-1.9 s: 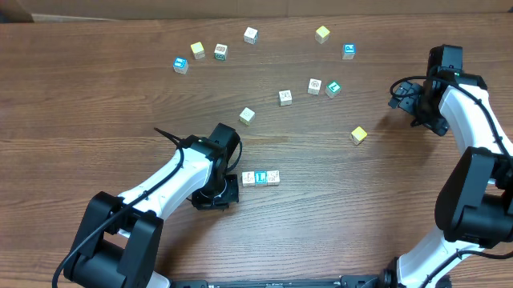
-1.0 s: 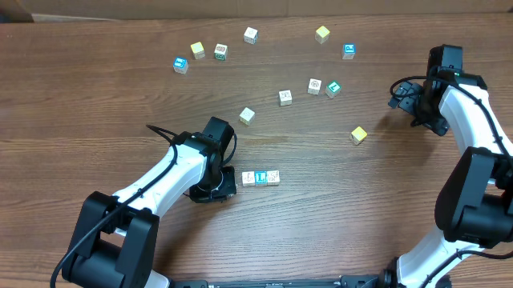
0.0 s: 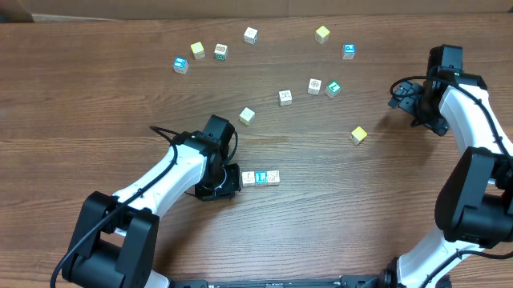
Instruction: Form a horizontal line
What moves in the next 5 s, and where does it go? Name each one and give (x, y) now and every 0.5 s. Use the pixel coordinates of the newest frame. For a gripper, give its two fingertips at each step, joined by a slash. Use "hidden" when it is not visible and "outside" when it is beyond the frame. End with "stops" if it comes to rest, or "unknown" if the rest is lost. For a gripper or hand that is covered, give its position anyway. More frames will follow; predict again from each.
robot's left gripper: (230, 195)/(230, 195) (233, 194)/(233, 194) (231, 198)/(232, 198) (232, 197)/(232, 197) (233, 194)/(233, 194) (233, 193)/(234, 193) (235, 190)/(235, 190) (229, 203)/(229, 202) (219, 199)/(219, 199) (212, 190)/(212, 190) (212, 191)/(212, 191)

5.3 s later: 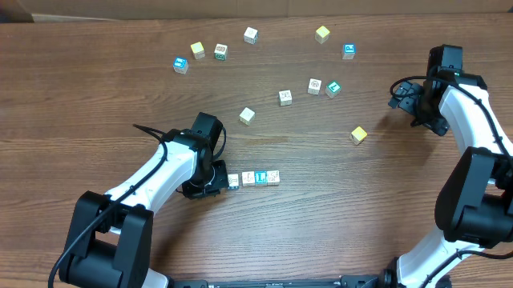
robot's left gripper: (214, 192)/(214, 192) (218, 186)/(218, 186) (219, 183)/(220, 183) (223, 178)/(223, 178) (222, 182)/(222, 182) stops

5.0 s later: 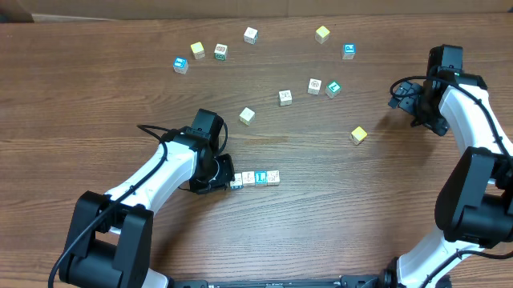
robot's left gripper: (224, 185)/(224, 185) (226, 195)/(226, 195) (236, 199)/(237, 199) (239, 191)/(239, 191) (237, 196)/(237, 196) (238, 191)/(238, 191) (237, 189)/(238, 189) (237, 189)/(238, 189) (237, 190)/(237, 190) (235, 201)/(235, 201) (221, 187)/(221, 187)

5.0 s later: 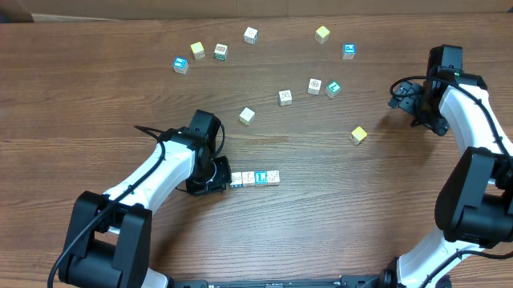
robot's left gripper: (221, 187)/(221, 187) (223, 182)/(223, 182) (223, 179)/(223, 179) (222, 180)/(222, 180) (223, 178)/(223, 178) (225, 177)/(225, 177) (225, 177)/(225, 177) (225, 177)/(225, 177) (225, 177)/(226, 177) (225, 177)/(225, 177) (213, 165)/(214, 165)

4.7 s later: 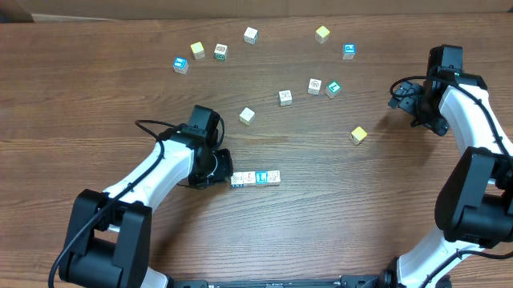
robot's left gripper: (223, 176)/(224, 176) (196, 146)/(203, 143) (148, 142)/(181, 125) (148, 142)/(181, 125) (148, 142)/(181, 125) (148, 142)/(181, 125) (148, 142)/(181, 125) (148, 142)/(181, 125) (148, 142)/(181, 125) (145, 141)/(178, 124) (136, 143)/(169, 125)

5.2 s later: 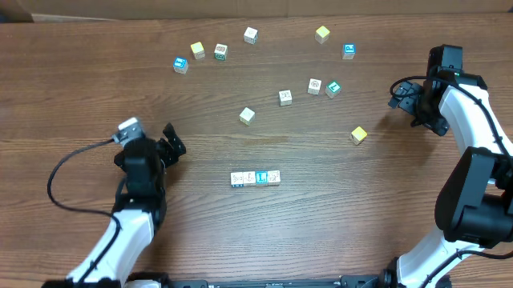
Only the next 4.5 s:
robot's left gripper: (134, 143)/(168, 127) (135, 175)/(169, 160) (135, 191)/(169, 175) (131, 189)/(166, 174) (129, 172)/(172, 167) (135, 168)/(179, 169) stops

